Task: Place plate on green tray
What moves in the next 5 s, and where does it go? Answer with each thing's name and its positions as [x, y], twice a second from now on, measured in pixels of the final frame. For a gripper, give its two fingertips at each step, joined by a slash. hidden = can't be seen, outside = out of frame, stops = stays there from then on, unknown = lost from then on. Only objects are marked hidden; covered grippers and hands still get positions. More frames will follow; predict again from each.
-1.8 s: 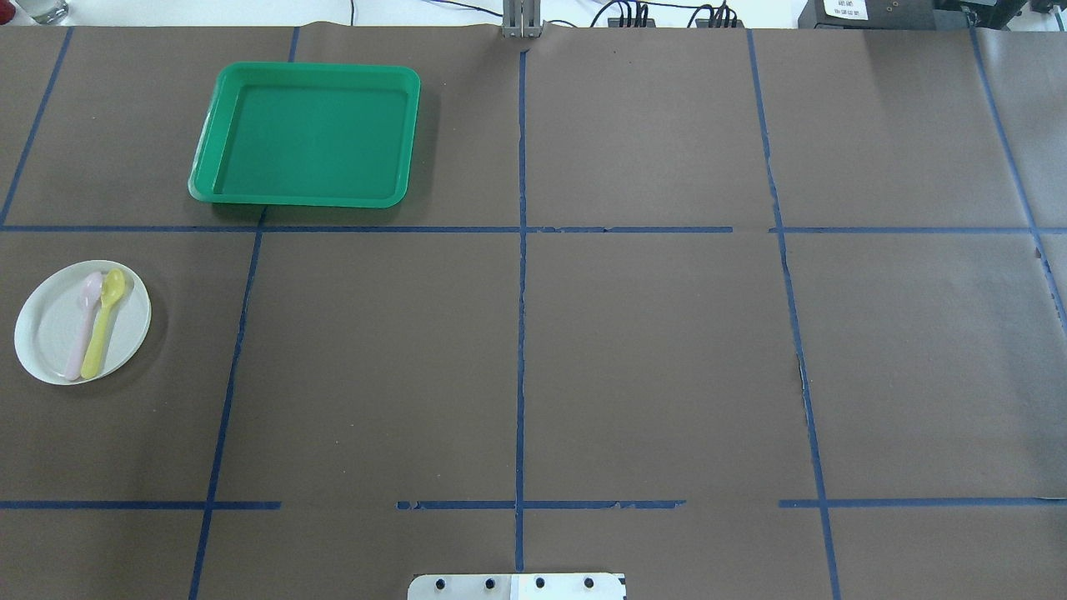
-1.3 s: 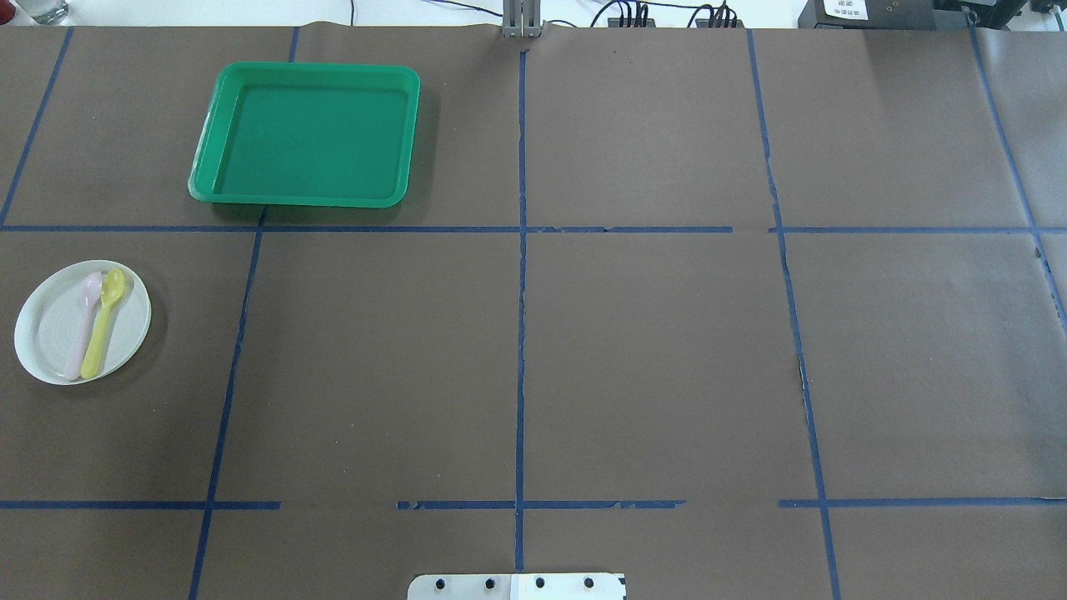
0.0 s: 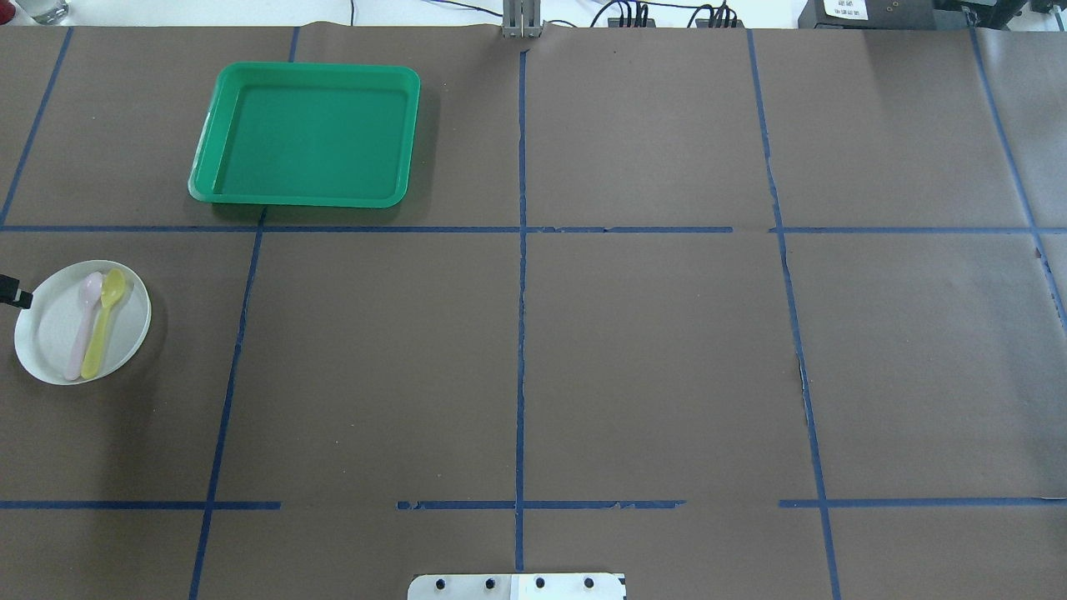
white plate: [82, 322] [82, 322] [82, 321] [84, 317] [86, 313] [126, 262] [219, 182] [276, 139] [296, 123] [302, 130] [307, 135]
yellow plastic spoon: [103, 320] [103, 320] [104, 320] [106, 316] [109, 312] [148, 259] [239, 178] [292, 134] [310, 118] [316, 125] [323, 128]
pink plastic spoon: [83, 322] [83, 322] [83, 321] [85, 318] [87, 315] [125, 263] [214, 183] [269, 140] [290, 124] [296, 130] [303, 135]
black robot gripper: [32, 302]/[2, 317] [39, 313]/[14, 324] [45, 323]/[25, 331] [39, 318]/[26, 325] [34, 312]/[26, 318] [70, 265]/[65, 270] [164, 192]/[159, 197] [223, 155]/[218, 160] [247, 144]/[242, 149] [250, 145]/[242, 152] [242, 124]/[195, 152]

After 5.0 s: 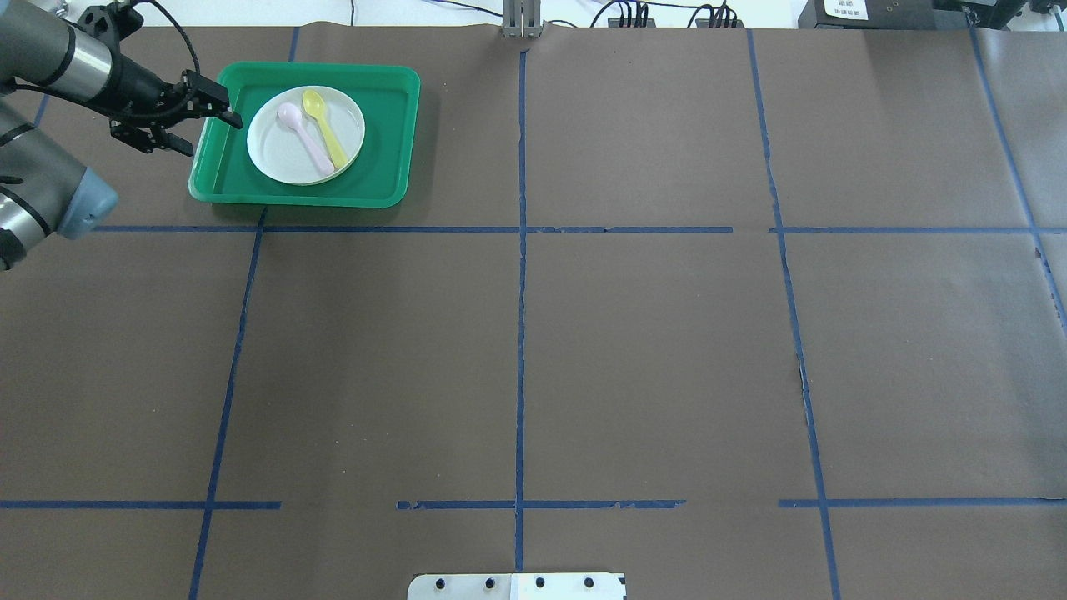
black robot gripper: [242, 123]/[193, 152] [146, 117]/[94, 133] outside outside outside outside outside outside outside outside outside

